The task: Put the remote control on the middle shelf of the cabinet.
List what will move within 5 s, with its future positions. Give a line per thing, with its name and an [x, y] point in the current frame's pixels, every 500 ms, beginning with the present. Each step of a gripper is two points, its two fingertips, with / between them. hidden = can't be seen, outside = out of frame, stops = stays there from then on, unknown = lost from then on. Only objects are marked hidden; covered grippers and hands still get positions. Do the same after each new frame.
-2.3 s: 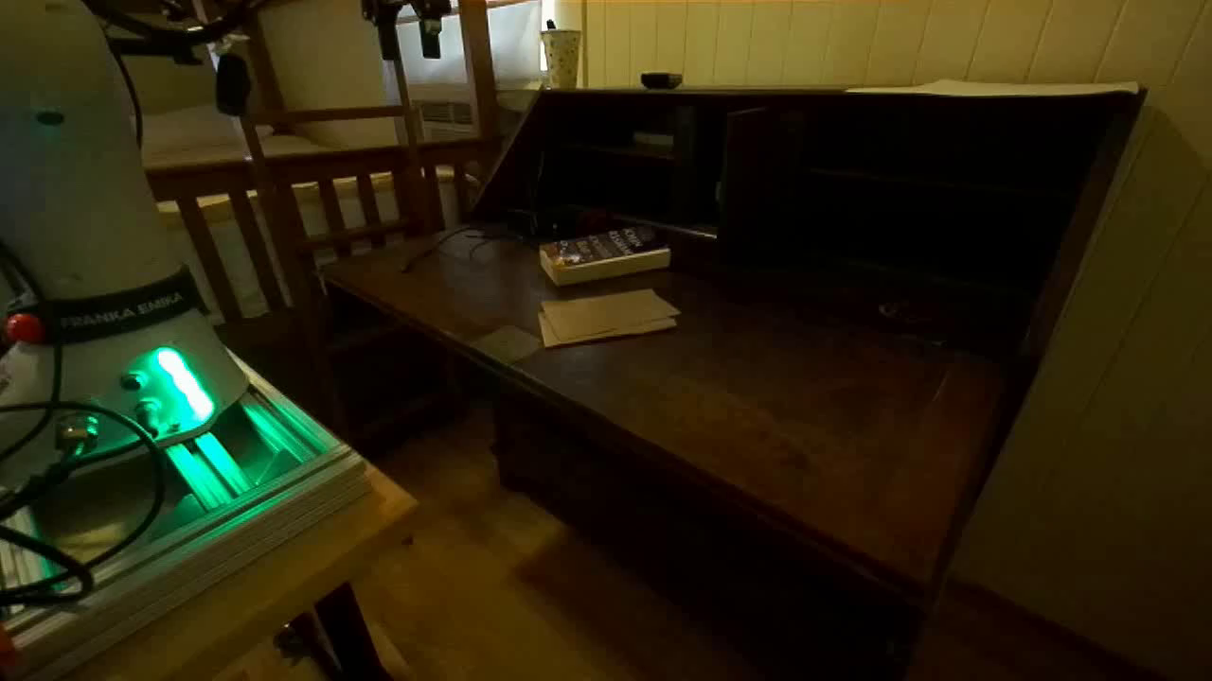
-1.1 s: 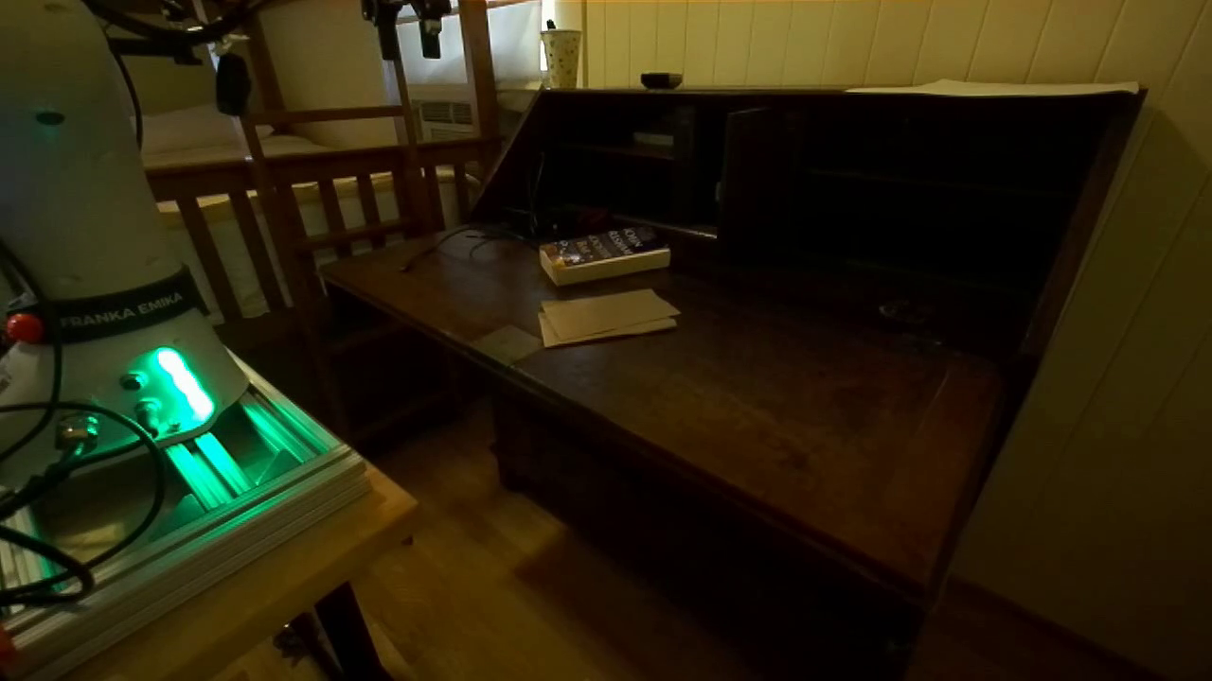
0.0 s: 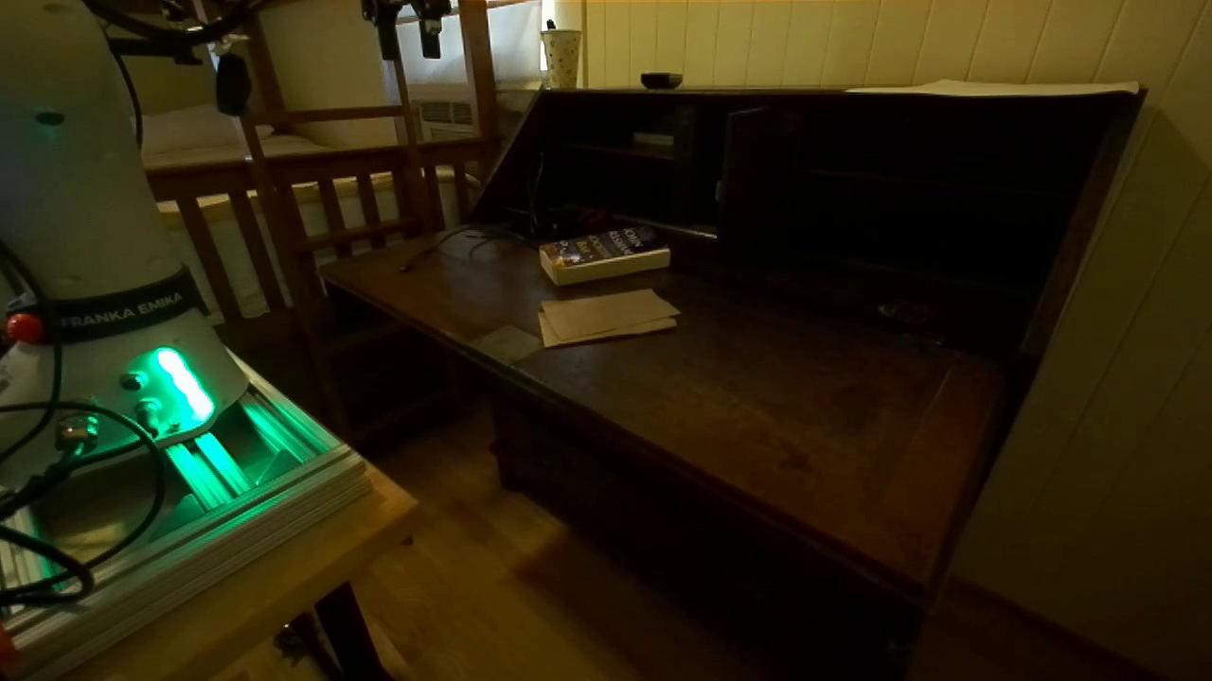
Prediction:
black robot gripper: [390, 59]/[434, 57] [390, 59]/[434, 57] [400, 62]/[443, 58] [434, 74]/[478, 66] [460, 83]/[506, 72] [462, 83]/[507, 72] [527, 52]/[571, 39] outside outside [585, 4]/[631, 6] [595, 16]/[642, 17]

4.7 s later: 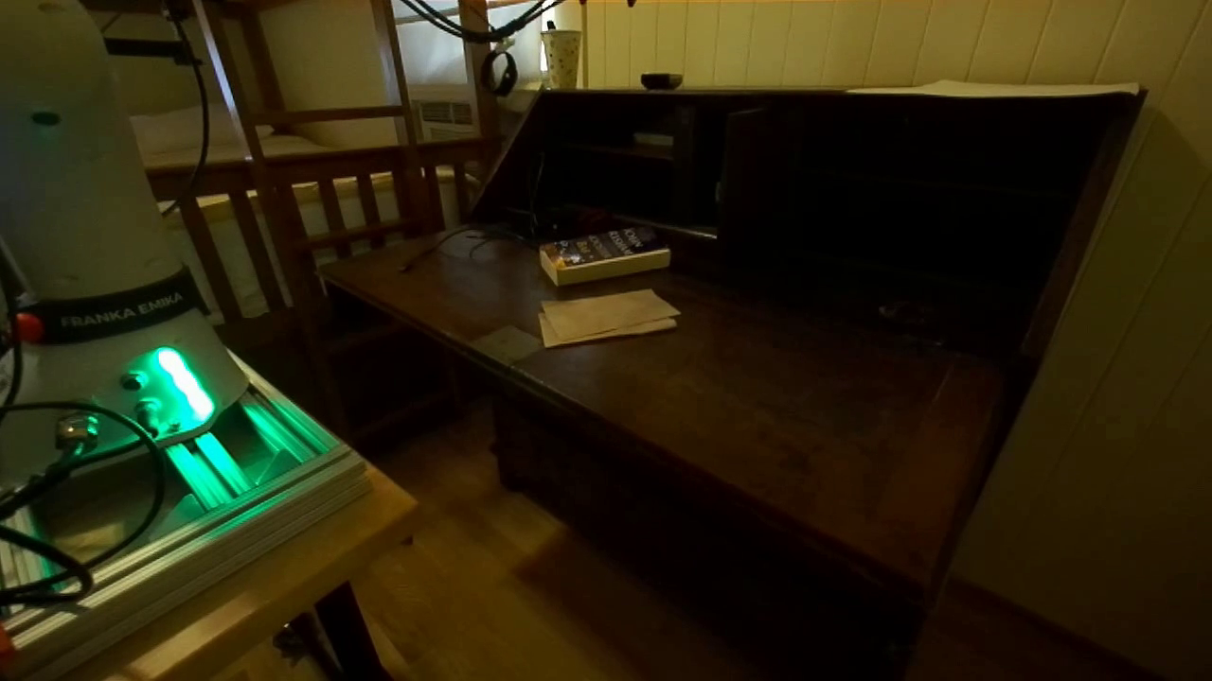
black remote control: [661, 79] [661, 79] [661, 79] [661, 79] [661, 79] [661, 79] [661, 79] [661, 79] [661, 79] [659, 38] hidden
black robot gripper: [585, 4]/[631, 6] [599, 23]/[648, 23] [614, 42]/[665, 40] [628, 58]/[680, 50] [639, 62]/[689, 52] [642, 64]/[691, 57] [638, 72]/[685, 68] [639, 81]/[680, 79] [645, 83]/[677, 81] [644, 40]/[673, 38] outside

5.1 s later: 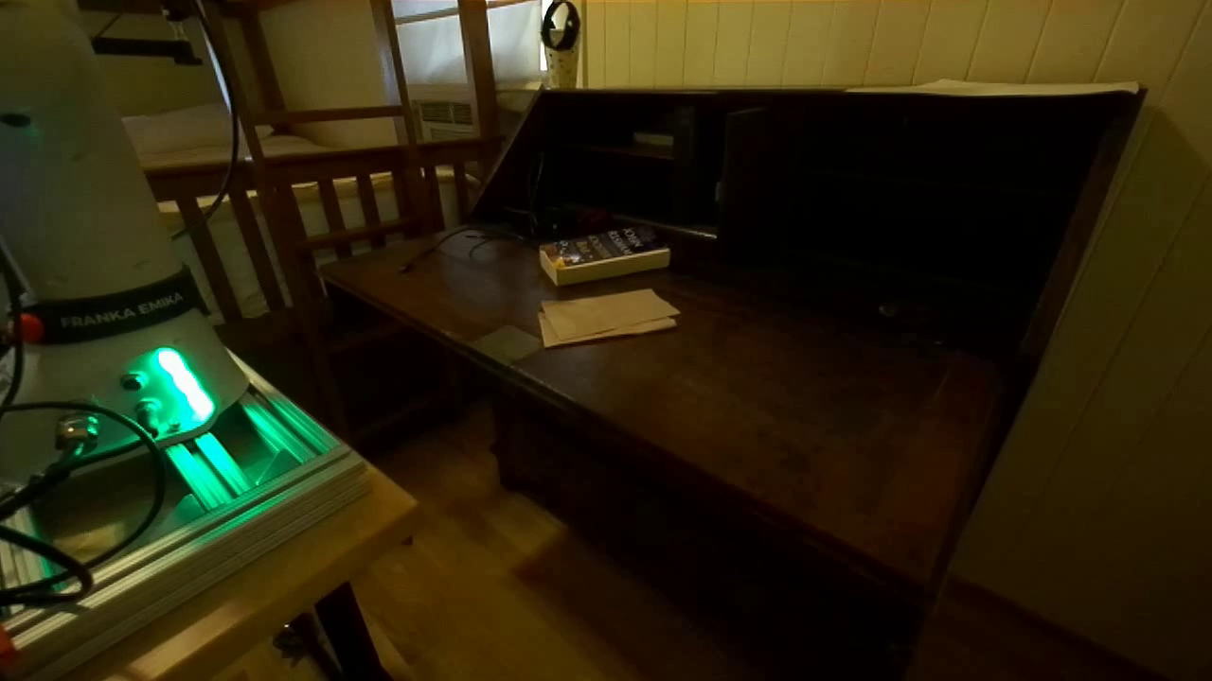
black remote control: hidden [624, 6] [583, 66] [603, 120] [633, 149] [669, 166] [698, 174] [720, 172] [712, 180] [703, 180] [703, 183]
black robot gripper: outside [599, 4]/[620, 4] [551, 62]/[570, 57] [571, 116]/[588, 111] [605, 146]/[621, 140] [646, 164]/[661, 157] [678, 172]/[693, 165] [705, 172]/[720, 165] [695, 180]/[710, 172] [686, 180]/[701, 172] [686, 183]/[701, 175]

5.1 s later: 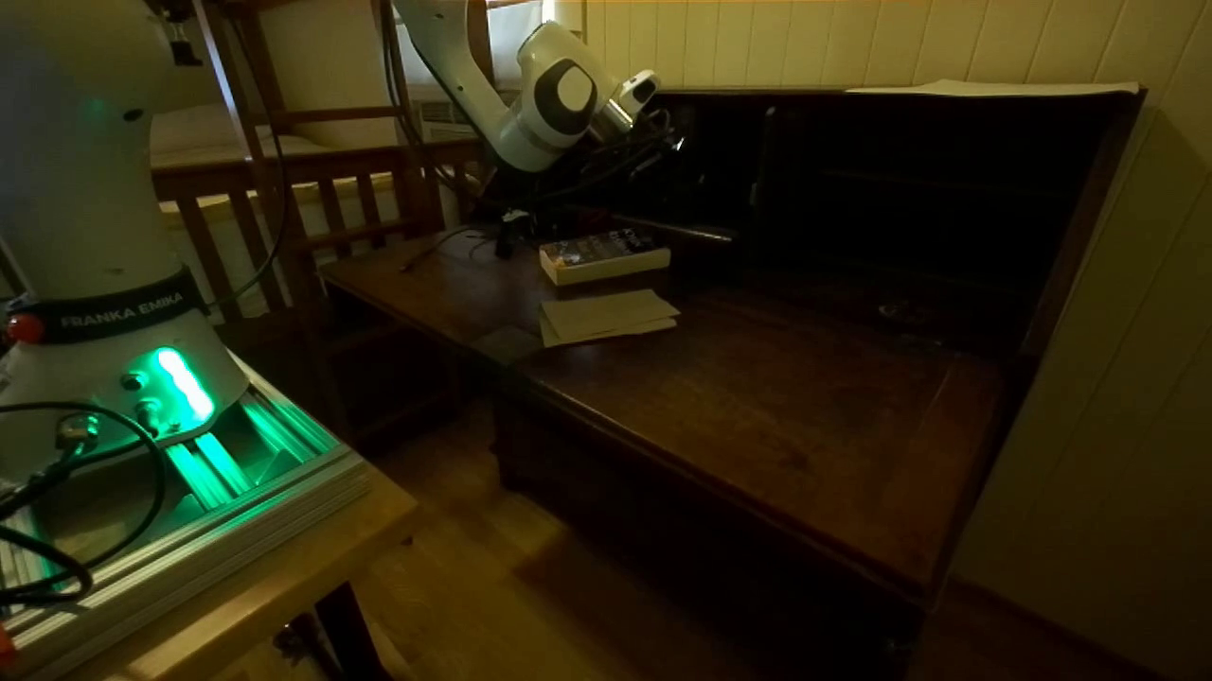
black remote control: [703, 183] [711, 185] [706, 178] [710, 182] [714, 183] [722, 185] [727, 192] [731, 200] [733, 206] stops
black robot gripper: [686, 183]/[701, 176] [696, 185]/[711, 178] [693, 178]/[708, 170] [697, 182]/[712, 174] [701, 183]/[716, 176] [709, 185]/[724, 177] [713, 191]/[729, 184] [717, 198]/[734, 192] [718, 201]/[741, 197] [715, 197]/[752, 198] [705, 180]/[745, 180]

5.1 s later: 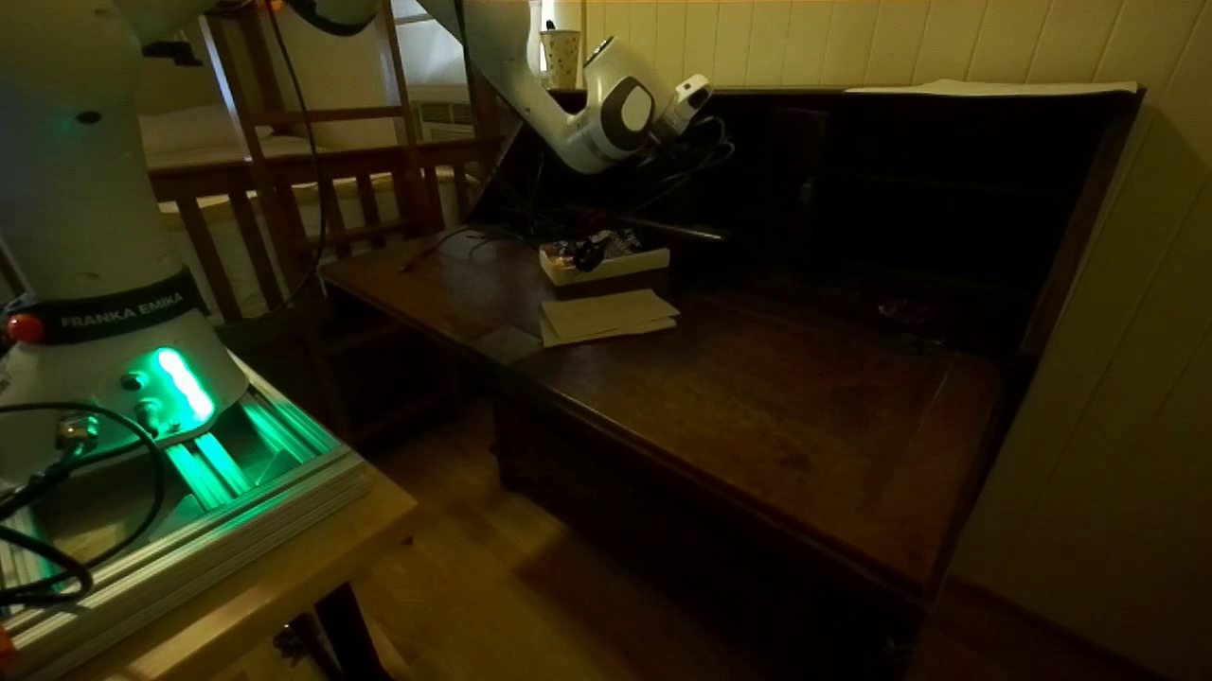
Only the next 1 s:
black robot gripper: [703, 174]/[742, 174] [698, 138]/[737, 134] [682, 104]/[720, 100]

